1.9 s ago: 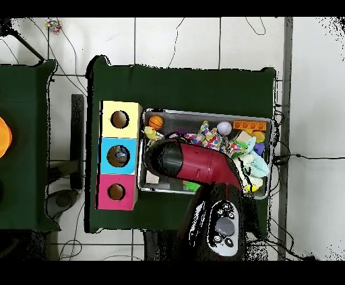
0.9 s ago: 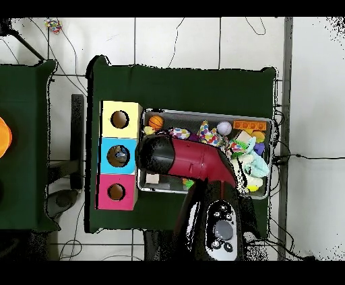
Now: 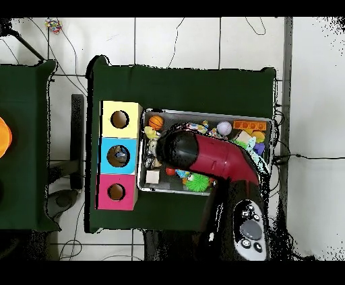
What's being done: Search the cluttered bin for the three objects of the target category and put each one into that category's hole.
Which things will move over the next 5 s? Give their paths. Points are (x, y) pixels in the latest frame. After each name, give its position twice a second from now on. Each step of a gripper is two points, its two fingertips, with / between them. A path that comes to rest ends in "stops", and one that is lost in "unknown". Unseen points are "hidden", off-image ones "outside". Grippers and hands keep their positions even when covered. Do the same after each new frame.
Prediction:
polka-dot cloth: (192, 134) (216, 132) (222, 131) (205, 131) (208, 124) (225, 112) (238, 103) (239, 108) (238, 112) (232, 118) (228, 133)
gripper: (184, 134)/(192, 143) (214, 127)/(220, 137) (216, 132)/(223, 141) (194, 133)/(201, 141) (202, 125)/(211, 132) (229, 109)/(239, 115) (239, 103)/(250, 108) (238, 109)/(249, 114) (238, 115)/(249, 120) (230, 119)/(240, 123) (230, 140)/(239, 145)

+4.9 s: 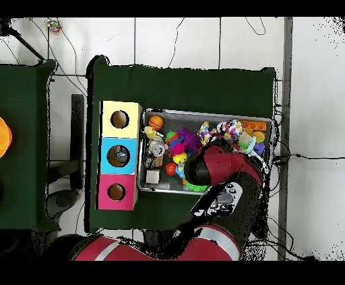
polka-dot cloth: (229, 132) (222, 138) (216, 142) (209, 142) (196, 139) (186, 137) (186, 137) (198, 139) (214, 138) (212, 119) (210, 109)
polka-dot cloth: (215, 141) (212, 141) (209, 141) (204, 140) (196, 137) (188, 134) (188, 134) (198, 136) (209, 139) (212, 140) (212, 140)
small red ball: (171, 169) (171, 169) (170, 170) (168, 173) (168, 177) hidden (168, 178) stops
yellow smiley ball: (180, 158) (179, 157) (176, 158) (172, 161) (170, 162) hidden hidden (169, 163) (169, 163) (169, 163) hidden
blue globe ball: (183, 170) (183, 170) (182, 172) (180, 175) (179, 176) hidden hidden (178, 176) stops
blue spiky toy: (198, 160) (197, 160) (194, 160) (189, 161) hidden (188, 159) (188, 159) hidden hidden hidden hidden
purple spiky ball: (186, 140) (186, 140) (185, 140) (182, 139) (179, 138) hidden hidden (182, 138) stops
gripper: (230, 135)/(240, 140) (224, 147)/(232, 153) (211, 149)/(217, 157) (205, 148)/(208, 157) (193, 146)/(197, 156) (176, 143)/(182, 151) (174, 144)/(181, 152) (190, 148)/(197, 156) (199, 151)/(208, 160) (202, 147)/(211, 156) (193, 145)/(202, 154)

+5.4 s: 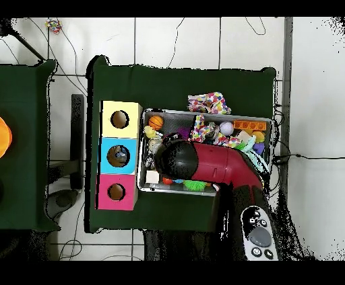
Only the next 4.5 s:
crushed silver can: (156, 147) (156, 147) (156, 147) (156, 147) (156, 147) (156, 147) (157, 147) (158, 145) (163, 138) (169, 129)
gripper: (180, 142)/(188, 150) (176, 143)/(183, 151) (165, 147)/(172, 156) (161, 152)/(168, 161) (157, 152)/(163, 161) (151, 150)/(157, 159) (154, 150)/(159, 159) (154, 145)/(160, 154) (163, 138)/(168, 146) (190, 124)/(196, 131)

